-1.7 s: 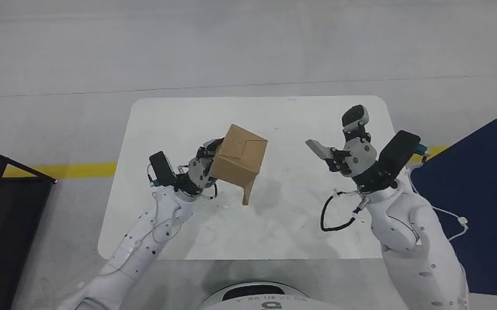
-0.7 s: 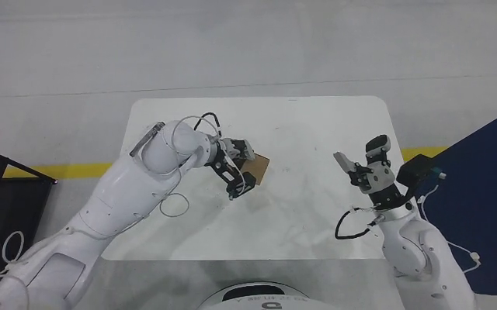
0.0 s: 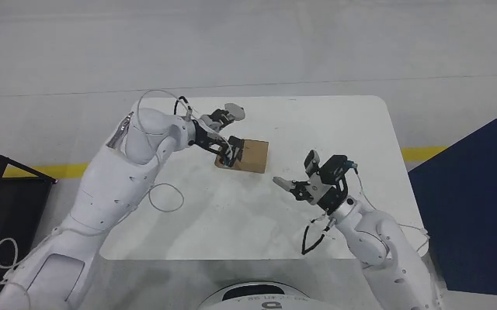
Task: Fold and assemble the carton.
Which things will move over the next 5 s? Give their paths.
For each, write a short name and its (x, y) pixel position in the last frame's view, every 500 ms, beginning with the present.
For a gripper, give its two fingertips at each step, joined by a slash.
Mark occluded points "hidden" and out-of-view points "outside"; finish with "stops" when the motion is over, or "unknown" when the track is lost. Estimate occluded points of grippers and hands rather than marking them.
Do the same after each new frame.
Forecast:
brown cardboard carton: (245, 156) (245, 156) (245, 156) (245, 156) (247, 159) (250, 163) (252, 167) (259, 167) (265, 169) (267, 165) (269, 161)
robot's left gripper: (243, 107)/(224, 146) (161, 130)/(174, 173) (142, 140)/(166, 180) stops
robot's right gripper: (272, 182)/(304, 153) (252, 175)/(285, 145) (216, 189)/(234, 144) (217, 183)/(230, 146) (230, 174)/(235, 159) (240, 150)/(240, 149) (234, 163)/(242, 135) (250, 159)/(257, 140) (261, 165)/(269, 146) (259, 160)/(266, 141) (270, 142)/(270, 142)

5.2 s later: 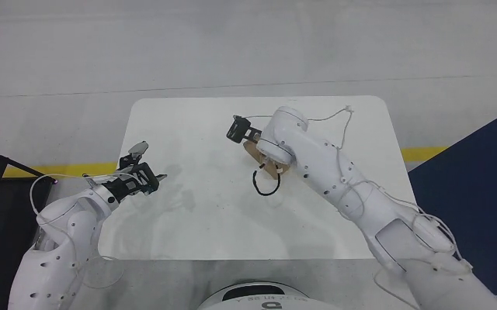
brown cardboard carton: (269, 159) (269, 156) (269, 156) (271, 154) (272, 153) (274, 151) (276, 149) (279, 150) (282, 155) (278, 163) (278, 163)
robot's right gripper: (268, 147)/(268, 147) (251, 147)/(279, 120) (266, 140)/(301, 124) (267, 145)/(279, 137) (274, 139)/(274, 139) (295, 123)/(296, 123) (280, 122)/(280, 122) (292, 138)/(292, 138) (292, 145)/(300, 140) (281, 156)/(312, 136) (287, 149)/(315, 139)

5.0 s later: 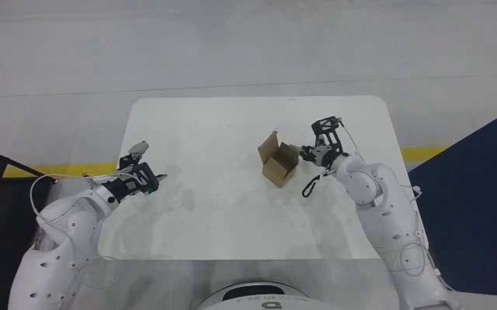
brown cardboard carton: (278, 163) (275, 167) (272, 171) (270, 173) (270, 173) (288, 157) (294, 165) (289, 166) (285, 166) stops
robot's left gripper: (142, 140)/(167, 180) (142, 140)/(167, 180) (142, 140)/(167, 180) (142, 140)/(167, 180) (142, 140)/(167, 180) (142, 140)/(167, 180) (142, 140)/(167, 180) (181, 144)/(196, 189) (185, 147)/(205, 192) (216, 143)/(233, 181) (234, 138)/(252, 163)
robot's right gripper: (287, 149)/(315, 139) (286, 148)/(309, 139) (279, 162)/(297, 150) (277, 163)/(296, 150) (274, 174)/(288, 162) (299, 154)/(300, 154) (294, 157)/(318, 159) (290, 163)/(299, 166) (291, 159)/(306, 165) (291, 163)/(299, 166) (285, 165)/(296, 166)

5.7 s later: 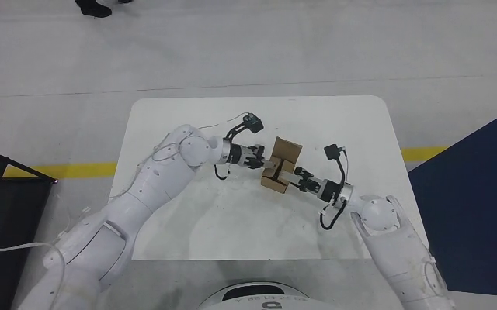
brown cardboard carton: (280, 168) (280, 168) (279, 167) (279, 167) (276, 170) (275, 170) (275, 170) (274, 170) (273, 171) stops
robot's left gripper: (261, 152)/(277, 170) (272, 160)/(277, 166) (278, 150)/(281, 167) (253, 131)/(259, 168) (243, 149)/(251, 187) (245, 148)/(253, 186) (246, 147)/(255, 183) (242, 141)/(252, 178) (244, 142)/(254, 179) stops
robot's right gripper: (283, 175)/(290, 172) (284, 176)/(290, 173) (325, 150)/(321, 153) (317, 139)/(312, 145) (282, 155)/(281, 161) (280, 156)/(298, 156) (275, 162)/(297, 159) (276, 162)/(295, 161) (273, 165)/(290, 164) (270, 167)/(284, 167) (270, 170)/(283, 170)

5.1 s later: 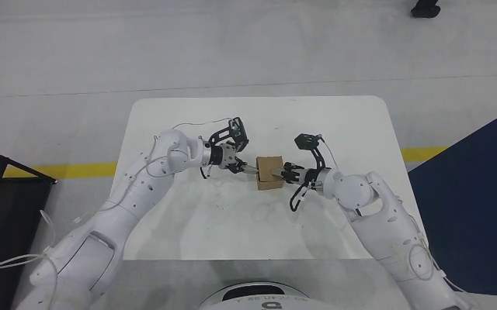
brown cardboard carton: (270, 173) (270, 173) (271, 173) (271, 174) (271, 174) (271, 174) (272, 168) (271, 163) (270, 162) (275, 166) (276, 167)
robot's left gripper: (246, 142)/(256, 177) (240, 130)/(256, 163) (253, 139)/(264, 177) (252, 129)/(265, 165) (219, 133)/(236, 167) (221, 133)/(238, 167) (225, 131)/(241, 164) (221, 130)/(239, 162) (223, 119)/(242, 152) (248, 137)/(259, 170) (233, 116)/(248, 146)
robot's right gripper: (270, 170)/(283, 170) (269, 171)/(282, 170) (271, 168)/(285, 168) (280, 151)/(285, 151) (270, 163)/(270, 163) (268, 161)/(268, 161) (270, 197)/(271, 197) (279, 183)/(279, 183) (293, 160)/(293, 160) (306, 161)/(306, 161) (269, 191)/(269, 191)

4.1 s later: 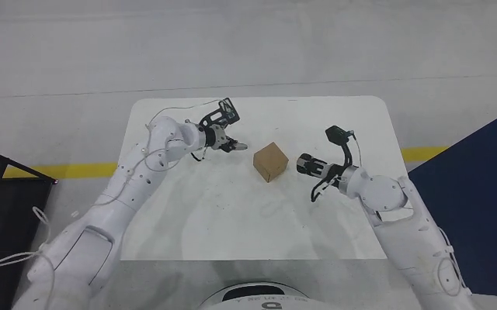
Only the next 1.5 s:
brown cardboard carton: (270, 162) (276, 167) (277, 166) (280, 163)
robot's left gripper: (229, 119)/(247, 152) (248, 135)/(259, 167) (226, 113)/(243, 143) (226, 113)/(242, 143)
robot's right gripper: (295, 160)/(296, 160) (304, 161)/(304, 161) (268, 195)/(268, 195) (280, 178)/(281, 178)

